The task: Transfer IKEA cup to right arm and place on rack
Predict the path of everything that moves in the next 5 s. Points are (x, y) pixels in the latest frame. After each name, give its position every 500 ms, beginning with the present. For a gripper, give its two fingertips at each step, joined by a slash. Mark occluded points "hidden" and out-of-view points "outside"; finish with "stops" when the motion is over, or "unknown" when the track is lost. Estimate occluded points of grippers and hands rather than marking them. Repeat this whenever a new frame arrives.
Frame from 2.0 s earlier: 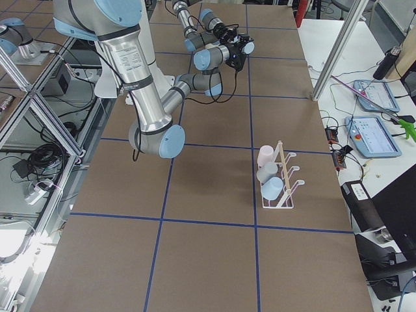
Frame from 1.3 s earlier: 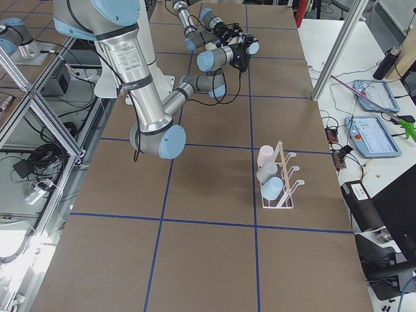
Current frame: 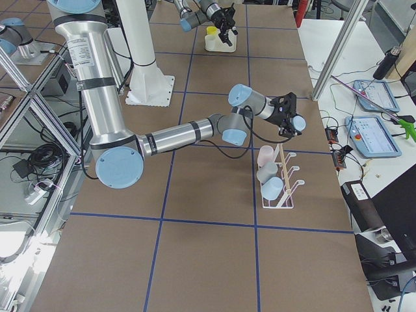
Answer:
light blue cup: (296, 124) (300, 146) (305, 167) (306, 179) (304, 180) (302, 182) (299, 185) stops
robot's left gripper: (232, 45)/(237, 34) (230, 44)/(235, 35) (230, 45)/(235, 36) (230, 45)/(235, 36) (230, 45)/(235, 36) (230, 45)/(235, 36) (230, 44)/(234, 35) (231, 38)/(235, 30) (236, 23)/(235, 22) (228, 15)/(224, 18) (223, 16)/(218, 21)
robot's right gripper: (301, 120)/(301, 134) (313, 153)/(314, 167) (315, 166)/(317, 180) (313, 172)/(316, 186) (312, 173)/(314, 187) (309, 173)/(312, 187) (307, 169)/(312, 188) (310, 154)/(316, 174) (304, 120)/(306, 141) (286, 92)/(284, 113) (271, 80)/(268, 99)

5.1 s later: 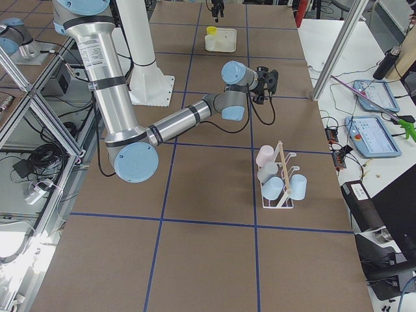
yellow cup: (211, 33) (211, 33) (211, 33) (212, 32) (219, 26) (227, 22) (245, 26) (254, 30) (255, 33) (255, 35) (254, 37)
robot's left gripper: (222, 17)/(217, 22) (220, 20)/(216, 25) (218, 24)/(212, 28) (216, 27)/(213, 30) (215, 25)/(215, 25) (230, 14)/(230, 14) (248, 14)/(248, 14) (251, 39)/(251, 39) (250, 42)/(250, 42) (250, 34)/(251, 34) (247, 38)/(247, 38)
robot's right gripper: (269, 79)/(266, 98) (267, 78)/(264, 98) (266, 81)/(263, 100) (266, 81)/(263, 100) (266, 80)/(263, 100) (266, 80)/(264, 99) (266, 79)/(263, 98) (265, 72)/(262, 91) (257, 54)/(253, 72) (252, 40)/(247, 57) (253, 36)/(248, 54)

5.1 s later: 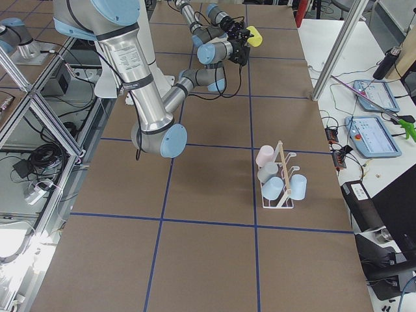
yellow cup: (254, 37) (251, 40) (249, 44) (248, 45) (248, 45) (249, 45) (251, 43) (261, 54) (271, 65) (283, 88) (296, 115)
robot's left gripper: (246, 40)/(246, 39) (242, 44)/(242, 43) (240, 45)/(241, 45) (240, 46)/(240, 46) (239, 46)/(239, 46) (236, 49)/(241, 44) (231, 52)/(241, 38) (231, 48)/(241, 33) (237, 37)/(245, 21) (249, 22)/(256, 9) (251, 17)/(257, 5)
robot's right gripper: (253, 36)/(248, 54) (253, 36)/(248, 54) (253, 36)/(248, 54) (252, 36)/(247, 53) (252, 36)/(247, 53) (253, 37)/(249, 49) (255, 35)/(251, 48) (264, 37)/(260, 50) (275, 52)/(272, 66) (291, 84)/(288, 98) (310, 114)/(309, 127)

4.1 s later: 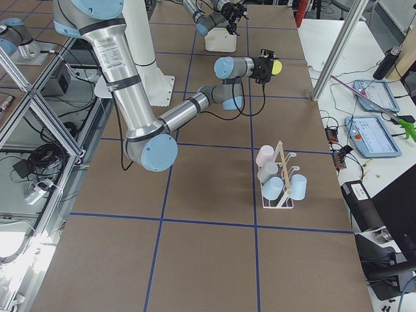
yellow cup: (274, 67) (286, 94) (299, 121) (311, 148) (309, 156) (304, 161) (301, 164) (299, 165) (298, 166) (297, 170) (296, 174)
robot's left gripper: (239, 34)/(247, 19) (250, 20)/(257, 7) (251, 17)/(257, 5) stops
robot's right gripper: (278, 59)/(274, 74) (295, 90)/(293, 104) (313, 120)/(313, 133) (316, 143)/(318, 156) (312, 152)/(315, 165) (307, 157)/(309, 170) (303, 156)/(306, 168) (300, 155)/(303, 167) (300, 160)/(302, 171) (302, 164)/(305, 176) (299, 161)/(303, 177)

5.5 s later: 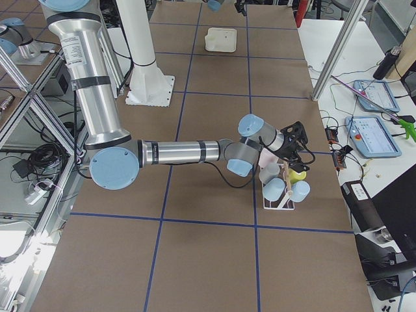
cream white cup: (210, 42) (210, 42) (210, 42) (210, 42) (210, 42) (210, 42) (210, 42) (210, 42) (210, 42) (212, 40) (216, 34)
robot's left gripper: (246, 15)/(251, 4) (239, 12)/(242, 4) (229, 14)/(231, 10) (218, 25)/(218, 24) (212, 33)/(213, 34) (211, 33)/(212, 36) (211, 34)/(211, 37) (211, 36)/(211, 38) (211, 37)/(211, 38) (211, 37)/(211, 37) (213, 30)/(213, 30)
robot's right gripper: (302, 151)/(307, 169) (296, 123)/(301, 141) (276, 103)/(280, 122) (265, 102)/(269, 120) (263, 100)/(266, 119) stops

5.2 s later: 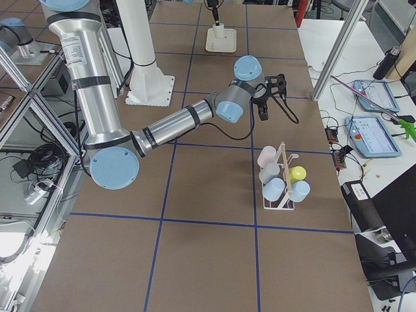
cream white cup: (218, 31) (235, 29) (252, 26) (259, 23) (263, 20) (260, 24) (255, 29) (252, 33) (250, 35) stops
robot's left gripper: (219, 26)/(219, 26) (238, 25)/(238, 25) (250, 24)/(250, 24) (258, 25)/(259, 25) (259, 23)/(260, 23) (255, 26)/(255, 26) (248, 33)/(248, 33) (244, 37)/(245, 36) (243, 38)/(243, 37) (241, 40)/(241, 39) (239, 41)/(241, 39)
robot's right gripper: (264, 97)/(266, 116) (272, 78)/(271, 97) (272, 55)/(268, 74) (267, 41)/(262, 60) (260, 32)/(255, 51) (252, 28)/(247, 46) (253, 26)/(248, 44) (254, 27)/(249, 45) (255, 28)/(249, 46) (255, 28)/(250, 45) (256, 29)/(251, 42)

